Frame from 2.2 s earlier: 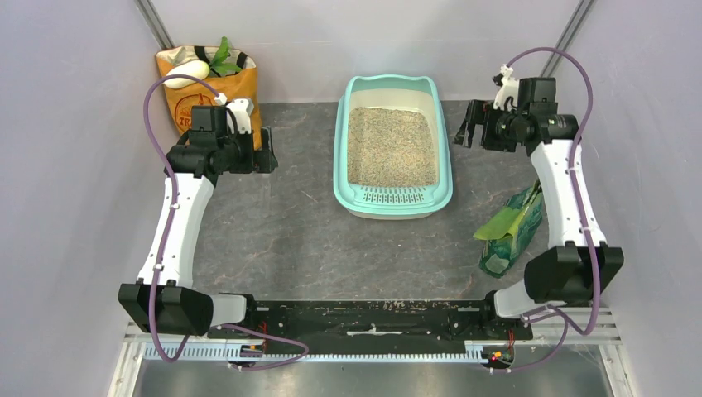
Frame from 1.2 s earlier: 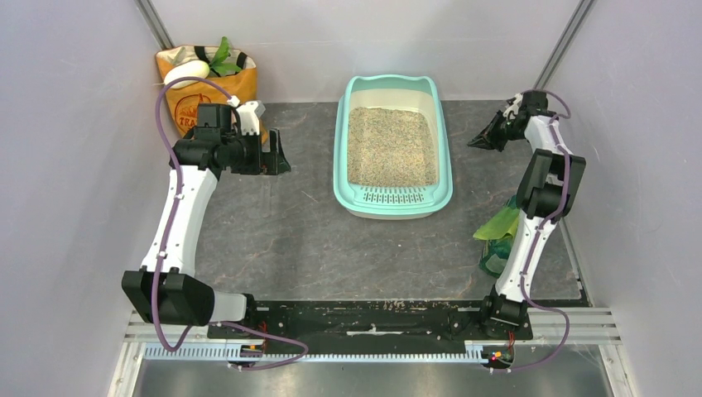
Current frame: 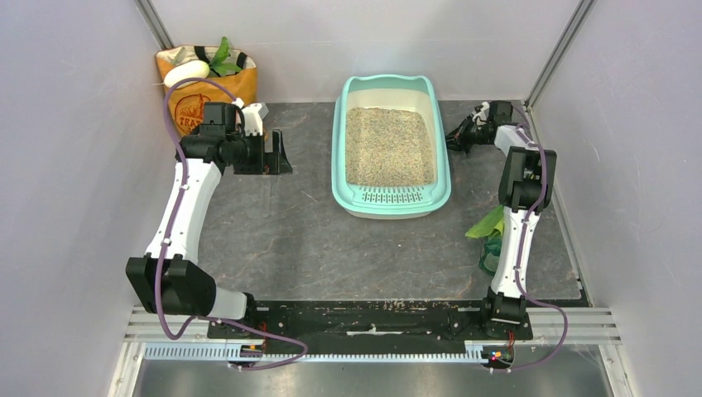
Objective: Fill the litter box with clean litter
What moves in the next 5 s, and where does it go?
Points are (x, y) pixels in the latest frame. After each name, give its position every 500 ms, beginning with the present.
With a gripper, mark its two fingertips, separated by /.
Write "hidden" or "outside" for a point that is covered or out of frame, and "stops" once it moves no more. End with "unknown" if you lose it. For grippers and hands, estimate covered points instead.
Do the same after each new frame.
teal litter box: (391, 147) (373, 148) (353, 151) (346, 151) stops
green litter bag: (506, 229) (503, 228) (503, 227) (507, 229) (510, 230) (510, 230) (510, 230) (510, 230) (483, 189) (470, 201) (468, 227)
black bag clip: hidden hidden hidden hidden (534, 194) hidden hidden hidden (468, 136) (456, 169) (444, 201)
robot's left gripper: (263, 170)/(291, 170) (263, 170)/(290, 170) (263, 170)/(290, 170) (263, 169)/(290, 169) (279, 155)/(306, 161) (277, 158)/(305, 166) (273, 162)/(302, 171) (272, 162)/(301, 170) (278, 157)/(306, 166) (320, 157)/(337, 178) (406, 169)/(403, 199)
robot's right gripper: (435, 145)/(435, 145) (417, 152)/(417, 152) (397, 158)/(397, 158) (418, 140)/(421, 145) (477, 123)/(500, 130) (508, 209)/(546, 207) (511, 217)/(541, 217) (518, 223)/(525, 224) (502, 181)/(502, 181) (486, 205)/(486, 205) (484, 213)/(484, 213)

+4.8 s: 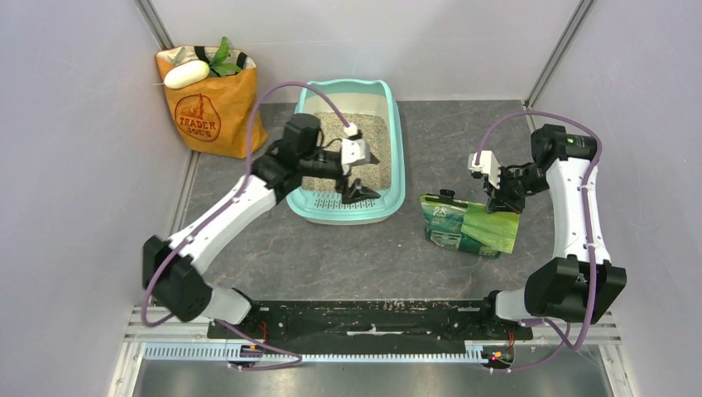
black bag clip: (445, 200) (442, 204) (442, 203) (445, 199) (448, 195) (345, 158) (242, 219) (250, 239) (253, 241) (253, 241) hidden
robot's left gripper: (379, 163)/(380, 195) (440, 175)/(434, 204) (447, 186)/(441, 209) (448, 198)/(447, 200) (448, 190)/(448, 190) (305, 141)/(305, 141) (247, 217)/(247, 217) (254, 232)/(256, 236) (251, 211)/(259, 231) (361, 179)/(358, 211) (446, 218)/(435, 244)

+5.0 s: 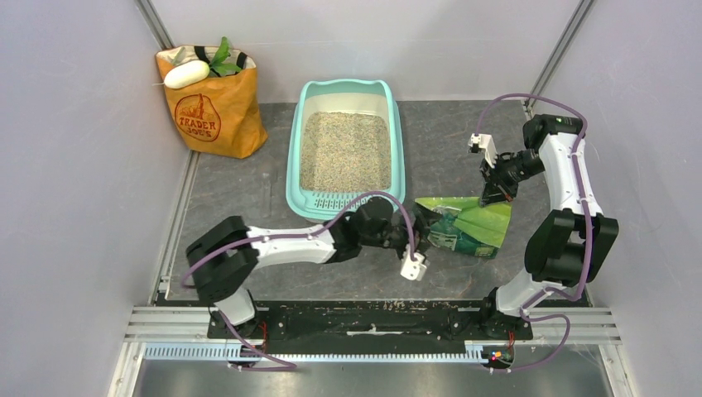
green litter bag: (464, 226) (464, 226) (465, 224) (466, 219) (469, 217) stops
robot's left gripper: (442, 217)/(432, 244) (475, 214)/(468, 232) (473, 217)/(473, 217) (478, 172)/(478, 172) (479, 185)/(479, 185) (464, 164)/(468, 184) (425, 153)/(427, 171) (440, 172)/(439, 185) (438, 170)/(438, 178) (441, 174)/(439, 185) (445, 172)/(443, 182)
robot's right gripper: (479, 204)/(479, 204) (478, 203)/(478, 203) (478, 192)/(485, 177) (483, 186)/(498, 157) (486, 197)/(497, 176) (490, 190)/(490, 190) (489, 184)/(489, 184) stops

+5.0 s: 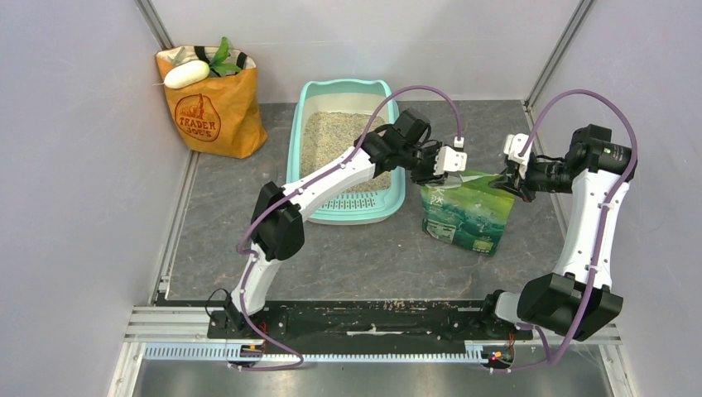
robot's left gripper: (445, 172)/(443, 183) (440, 190)/(440, 190) (444, 195)/(444, 195) (443, 191)/(443, 191) (447, 188)/(444, 200) (451, 196)/(449, 205) (462, 185)/(462, 185) (449, 181)/(452, 188) (429, 175)/(443, 187) (426, 185)/(438, 189) (456, 186)/(456, 186)

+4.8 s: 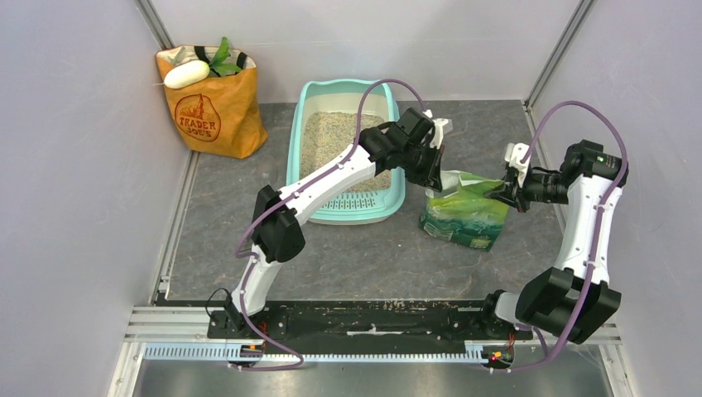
green litter bag: (465, 211) (470, 192) (467, 198) (468, 198) (468, 199) (471, 193) (465, 186) (463, 182) stops
robot's left gripper: (441, 189)/(441, 189) (463, 175)/(463, 175) (461, 183)/(461, 183) (450, 179)/(456, 180) (444, 186)/(449, 185) (465, 180)/(465, 180) (455, 168)/(455, 168) (441, 162)/(454, 162) (424, 143)/(448, 148) (320, 109)/(343, 123) (232, 185)/(255, 183)
robot's right gripper: (484, 193)/(484, 193) (483, 169)/(483, 169) (475, 183)/(475, 183) (481, 178)/(481, 178) (482, 182)/(482, 182) (478, 181)/(478, 181) (478, 165)/(478, 164) (475, 180)/(478, 161) (482, 176)/(490, 149) (493, 162)/(508, 137) (494, 146)/(522, 124)

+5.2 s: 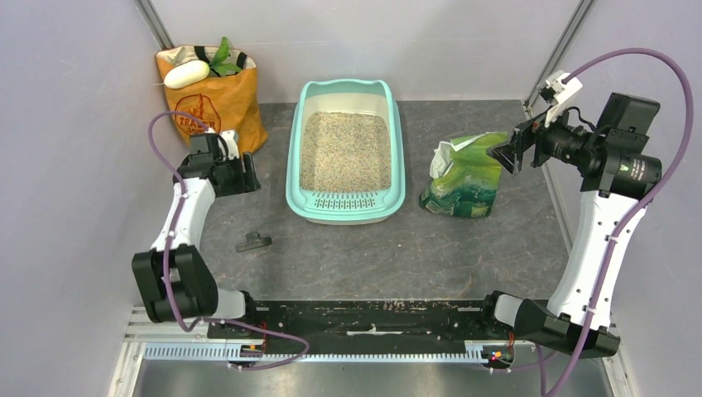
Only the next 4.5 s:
clear plastic scoop: (264, 189) (264, 189) (267, 185) (313, 129) (373, 194) (399, 224) (401, 218) (401, 197) (395, 156) (395, 159)
robot's left gripper: (238, 190)/(259, 186) (257, 199)/(275, 195) (260, 198)/(261, 198) (312, 159)/(314, 160) (366, 234)/(366, 235) (375, 247)/(374, 247) (377, 247)/(373, 248) (304, 137)/(315, 143) (339, 145)/(343, 142) (365, 158)/(365, 154)
robot's right gripper: (490, 148)/(517, 127) (485, 148)/(512, 133) (476, 148)/(502, 129) (452, 168)/(468, 137) (443, 204)/(450, 164) (433, 217)/(433, 190) (425, 205)/(425, 204) (431, 180)/(431, 180) (426, 152)/(427, 152) (422, 153)/(422, 153)

